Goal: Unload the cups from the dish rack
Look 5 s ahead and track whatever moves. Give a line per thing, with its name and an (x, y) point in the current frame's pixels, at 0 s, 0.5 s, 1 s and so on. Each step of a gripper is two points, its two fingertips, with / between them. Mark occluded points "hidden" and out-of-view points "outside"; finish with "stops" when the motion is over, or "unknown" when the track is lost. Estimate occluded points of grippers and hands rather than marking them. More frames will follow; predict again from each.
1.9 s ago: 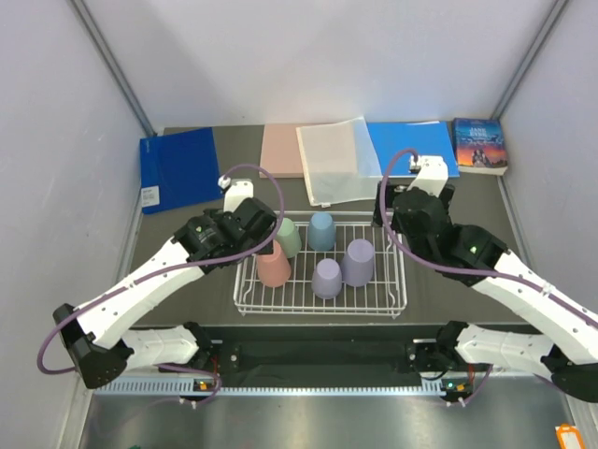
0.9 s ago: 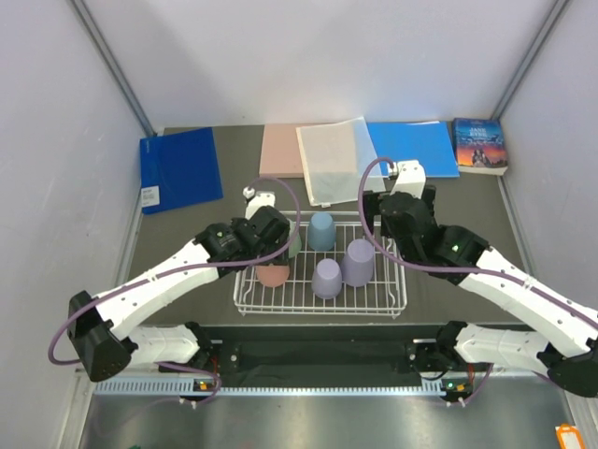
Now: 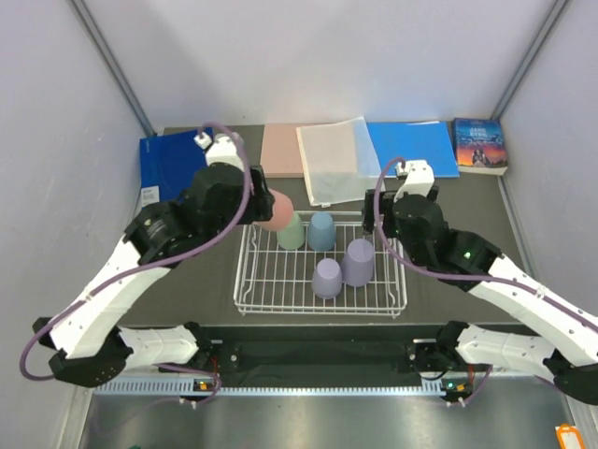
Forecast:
salmon pink cup: (272, 209) (299, 197) (305, 179) (314, 185) (319, 179) (312, 141) (309, 151) (304, 173) (298, 184) stops
robot's left gripper: (243, 200)/(271, 199) (270, 191)/(291, 189) (277, 179)/(289, 172) (289, 184)/(296, 178) (290, 176)/(295, 167) (244, 199)/(268, 180) (215, 219)/(243, 198) (214, 224)/(243, 205) (214, 228)/(244, 210) stops
robot's right gripper: (364, 209)/(403, 205) (322, 194)/(348, 187) (319, 199)/(339, 191) (327, 197)/(346, 191) (318, 191)/(319, 191) (312, 143)/(313, 143) (303, 161)/(305, 161) (291, 178)/(292, 178) (287, 195)/(288, 194) (278, 196)/(292, 192) (286, 192)/(287, 191)

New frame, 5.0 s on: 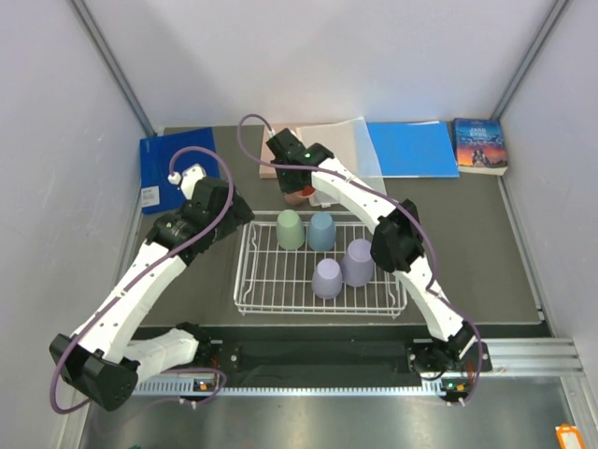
robot's left gripper: (217, 230)/(247, 212) (222, 234)/(251, 217) (223, 234)/(253, 218) (223, 234)/(253, 218) (222, 234)/(253, 218) (216, 228)/(249, 219) (214, 209)/(250, 201) (239, 215)/(276, 211) (271, 209)/(307, 210) (300, 210)/(335, 216) (305, 217)/(337, 223)
robot's right gripper: (287, 192)/(288, 192) (291, 196)/(293, 196) (277, 204)/(297, 196) (271, 194)/(295, 185) (278, 165)/(312, 155) (353, 174)/(394, 175) (397, 187)/(438, 194) (395, 208)/(434, 215) (370, 215)/(409, 216) (374, 213)/(413, 213) (379, 210)/(418, 211)

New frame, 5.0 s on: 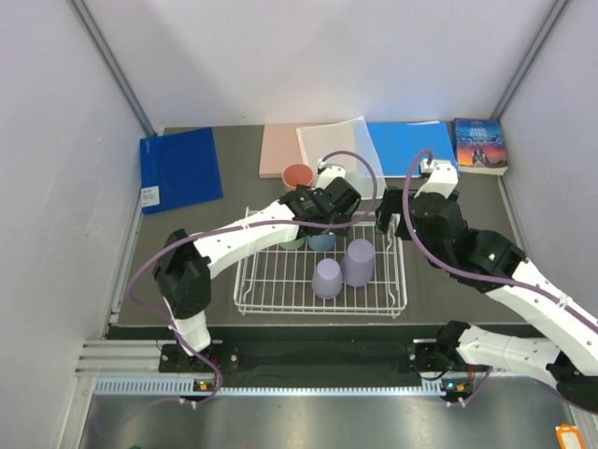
blue cup: (321, 231) (321, 231) (326, 212) (339, 172) (352, 181) (364, 183) (376, 185) hidden (472, 160) (477, 183) (482, 188)
robot's left gripper: (305, 218)/(337, 224) (312, 221)/(332, 225) (312, 203)/(336, 208) (311, 165)/(331, 162) (332, 175)/(339, 167) (336, 182)/(340, 174) (326, 190)/(338, 176) (284, 213)/(304, 194) (263, 223)/(286, 203) (255, 235)/(279, 215) (257, 238)/(281, 218)
robot's right gripper: (379, 210)/(418, 211) (379, 209)/(418, 211) (386, 207)/(425, 211) (381, 199)/(414, 202) (363, 192)/(390, 190) (346, 191)/(363, 188) (361, 192)/(362, 192) (444, 150)/(445, 151) (460, 159)/(461, 160) (467, 181)/(468, 182) (472, 184)/(473, 185)

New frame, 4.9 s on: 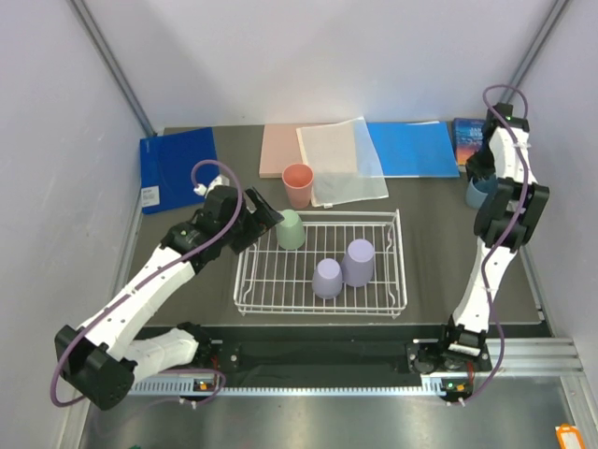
large purple cup: (358, 262) (358, 262) (358, 262) (358, 262) (358, 262) (358, 262) (356, 255) (357, 209) (318, 209) (306, 211) (295, 212)
robot's left gripper: (257, 237)/(281, 218) (259, 239)/(283, 219) (256, 237)/(282, 220) (249, 239)/(277, 226) (247, 242)/(276, 232) (244, 244)/(272, 233) (242, 244)/(270, 233) (260, 221)/(284, 209) (289, 205)/(295, 194) (276, 207)/(287, 196) (296, 203)/(298, 201)
robot's right gripper: (472, 184)/(473, 185) (463, 172)/(476, 186) (449, 114)/(470, 139) (377, 201)/(412, 209) (351, 252)/(386, 251) (341, 254)/(377, 251) (351, 247)/(374, 246) (365, 201)/(382, 204) (328, 201)/(341, 202) (330, 196)/(344, 197) (310, 201)/(318, 201)

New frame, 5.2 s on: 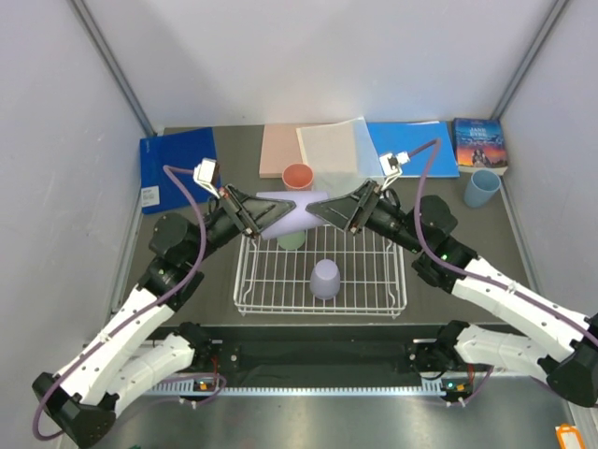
large purple cup: (292, 212) (250, 203) (169, 232) (157, 253) (155, 249) (153, 245) (153, 245) hidden hidden hidden (153, 245)
small purple cup: (325, 280) (325, 280) (325, 280) (325, 280) (325, 280) (325, 280) (325, 280) (325, 280) (325, 280) (323, 280) (316, 262)
robot's left gripper: (294, 201)/(294, 201) (252, 187)/(255, 185) (165, 231)/(168, 228) (162, 246)/(165, 243) (154, 244)/(157, 241) (156, 240)/(160, 236) (146, 241)/(161, 224) (137, 189)/(163, 161) (200, 212)/(234, 193) (202, 221)/(237, 204) (204, 221)/(239, 206)
robot's right gripper: (310, 204)/(316, 203) (345, 183)/(374, 188) (363, 198)/(397, 200) (364, 200)/(398, 199) (365, 205)/(399, 203) (365, 209)/(398, 208) (363, 209)/(395, 208) (357, 214)/(394, 212) (309, 267)/(343, 252) (310, 278)/(338, 268) (310, 268)/(330, 261)

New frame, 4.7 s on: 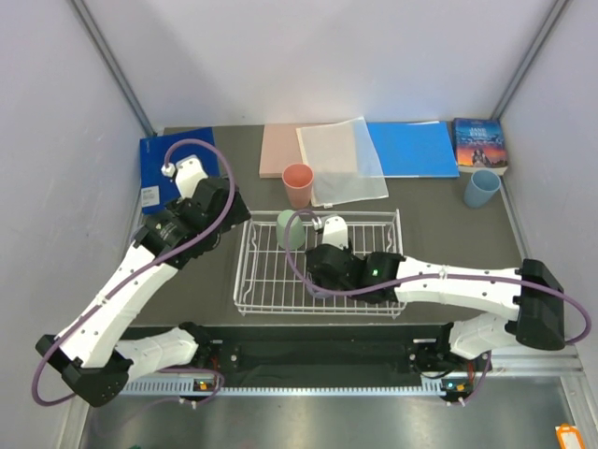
small purple cup: (322, 279) (317, 244) (341, 198) (333, 195) (323, 201) (252, 174) (170, 197) (151, 224) (149, 236) stops
robot's left gripper: (203, 223)/(238, 207) (223, 213)/(255, 198) (304, 204)/(312, 191) (315, 201)/(317, 190) (317, 196)/(317, 196) (271, 162)/(272, 161) (162, 190)/(163, 188) (156, 233)/(158, 232) (155, 233)/(156, 232) (152, 214)/(154, 212) (146, 222)/(147, 220)
robot's right gripper: (315, 274)/(334, 268) (330, 214)/(349, 214) (360, 185)/(369, 188) (347, 186)/(353, 189) (336, 192)/(341, 196) (366, 171)/(396, 182) (378, 194)/(414, 200) (364, 201)/(400, 205) (358, 208)/(392, 211) (356, 213)/(390, 215) (356, 215)/(390, 217)

